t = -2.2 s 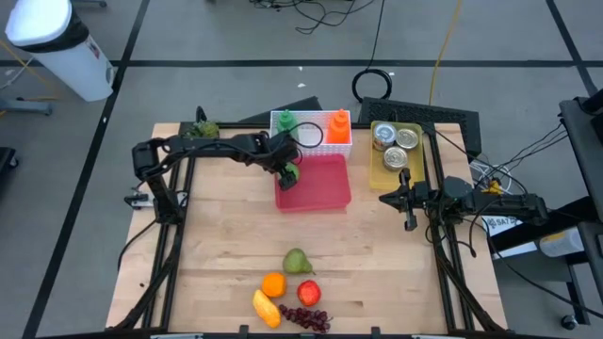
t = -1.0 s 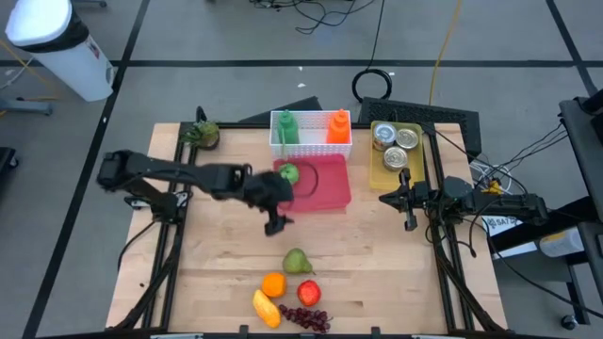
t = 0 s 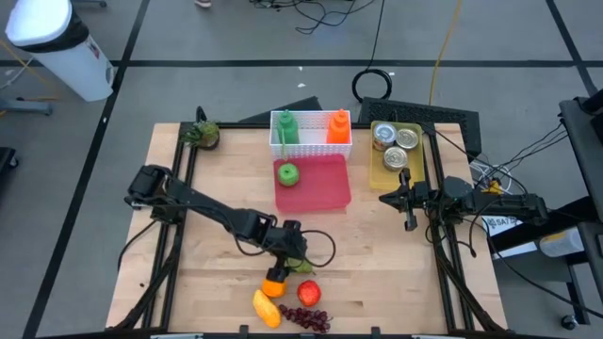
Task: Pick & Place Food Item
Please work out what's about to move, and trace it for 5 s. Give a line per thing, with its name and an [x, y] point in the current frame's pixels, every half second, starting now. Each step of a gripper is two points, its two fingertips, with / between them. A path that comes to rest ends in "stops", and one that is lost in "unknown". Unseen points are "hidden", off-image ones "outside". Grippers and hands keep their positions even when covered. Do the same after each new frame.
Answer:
green pear: [297, 263] [299, 261] [300, 254] [303, 237] [330, 229] [365, 229] [373, 254] [365, 265] [348, 263] [343, 264] [352, 267]
robot's left gripper: [302, 249]/[296, 271] [300, 247]/[296, 268] [294, 244]/[292, 259] [307, 230]/[306, 245] [329, 221]/[329, 235] [332, 216]/[333, 222] [333, 215]/[332, 232] [332, 215]/[331, 233] [331, 216]/[331, 233] [330, 223]/[330, 241] [330, 221]/[331, 238]
robot's right gripper: [378, 201]/[378, 201] [378, 201]/[378, 201] [378, 201]/[378, 201] [378, 201]/[378, 201] [378, 201]/[378, 201] [378, 201]/[378, 201] [380, 197]/[380, 197] [396, 183]/[396, 183] [388, 184]/[388, 184] [384, 197]/[381, 191] [367, 255]/[359, 235]

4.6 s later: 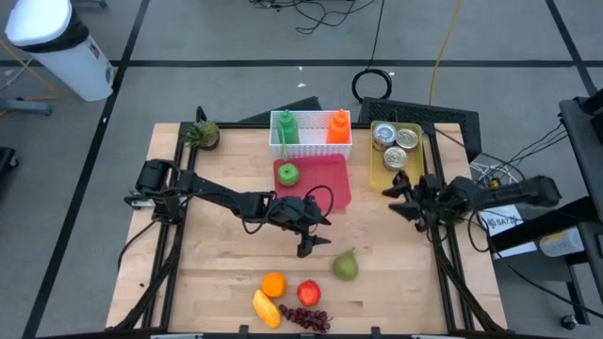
green pear: [346, 266] [353, 267] [343, 265] [355, 250] [340, 250] [325, 250] [321, 250] [318, 250] [321, 251] [324, 252] [327, 246]
robot's right gripper: [385, 207]/[380, 196] [362, 265]/[355, 244] [359, 312]/[349, 292] [367, 280]/[367, 261] [363, 250]/[366, 231] [343, 250]/[345, 233] [328, 261]/[329, 243] [328, 258]/[328, 248] [333, 254]/[333, 253] [340, 242]/[340, 242] [339, 231]/[339, 231]

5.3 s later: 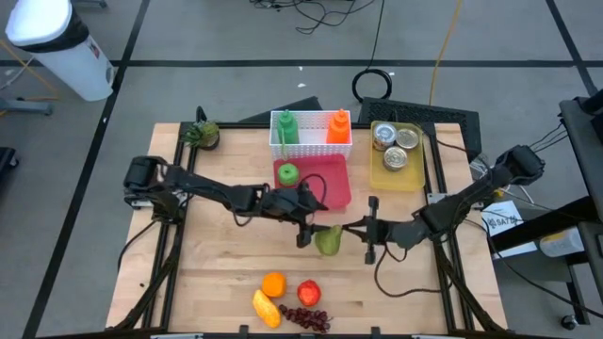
green pear: [328, 241] [325, 207] [328, 184] [331, 173] stops
red pomegranate: [309, 293] [309, 293] [309, 293] [309, 293] [309, 293] [309, 293] [309, 293] [309, 293] [309, 293] [307, 289] [309, 272]
robot's left gripper: [328, 209]/[329, 227] [310, 194]/[311, 213] [308, 190]/[311, 209] [308, 189]/[312, 208] [308, 189]/[312, 208] [308, 189]/[312, 208] [308, 190]/[312, 208] [308, 193]/[313, 210] [308, 197]/[313, 214] stops
robot's right gripper: [342, 225]/[342, 225] [340, 193]/[340, 193] [335, 165]/[335, 165] [338, 160]/[338, 160] [339, 162]/[339, 160] [339, 166]/[341, 157] [335, 200]/[337, 183] [323, 274]/[316, 253] [313, 307]/[304, 283] [311, 297]/[305, 275] [309, 282]/[304, 264]

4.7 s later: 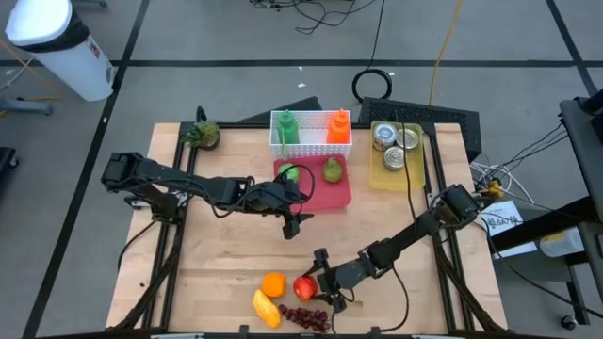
red pomegranate: [305, 287] [311, 262] [334, 222] [340, 217] [338, 217] [328, 222] [325, 222] [315, 213] [302, 202] [291, 194] [291, 196]
robot's left gripper: [309, 197]/[313, 214] [308, 202]/[312, 219] [313, 210]/[315, 229] [315, 202]/[319, 223] [328, 207]/[331, 231] [327, 208]/[330, 232] [327, 210]/[328, 230] [306, 189]/[311, 208] [291, 178]/[297, 193] [287, 187]/[294, 201] [287, 187]/[294, 202]
robot's right gripper: [310, 293]/[305, 274] [313, 270]/[310, 252] [334, 232]/[336, 214] [341, 222]/[344, 204] [339, 225]/[342, 207] [327, 232]/[329, 213] [326, 232]/[328, 213] [335, 227]/[337, 207] [341, 224]/[343, 205] stops

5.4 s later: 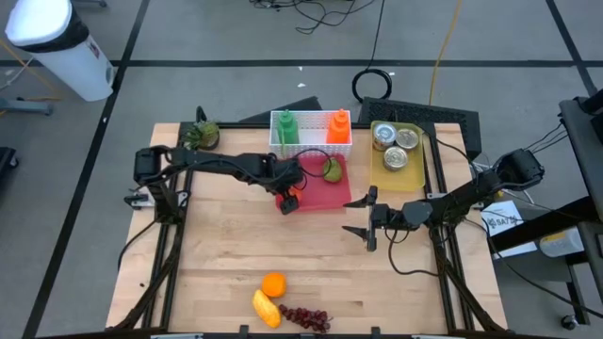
orange: [273, 284] [273, 284] [271, 285] [267, 288] [263, 290] [268, 293] [265, 293] [266, 293] [264, 282] [258, 261] [261, 262]
robot's left gripper: [287, 182]/[295, 201] [288, 183]/[296, 202] [285, 227]/[287, 250] [279, 277]/[280, 302] [280, 266]/[284, 287] [270, 256]/[275, 274] [264, 281]/[271, 299] [261, 275]/[268, 293] [253, 249]/[262, 264] [256, 224]/[265, 238] [253, 242]/[261, 257]

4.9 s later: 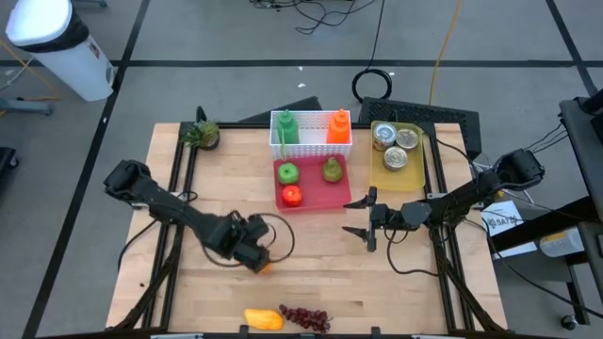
orange: [261, 263] [261, 261] [263, 261] [270, 259] [278, 246] [286, 241] [296, 241] [299, 243] [299, 245] [324, 217] [328, 221]
robot's left gripper: [252, 231]/[262, 245] [250, 246]/[261, 262] [253, 251]/[263, 268] [261, 246]/[269, 262] [272, 234]/[278, 250] [286, 230]/[288, 247] [298, 228]/[299, 247] [299, 228]/[300, 247] [304, 217]/[305, 237] [314, 200]/[316, 222] [327, 199]/[327, 221]
robot's right gripper: [341, 225]/[342, 207] [341, 226]/[342, 207] [341, 226]/[342, 207] [341, 226]/[342, 207] [338, 230]/[338, 211] [310, 248]/[308, 229] [301, 243]/[300, 224] [300, 251]/[299, 234] [302, 253]/[300, 235] [320, 229]/[322, 211] [328, 228]/[326, 210]

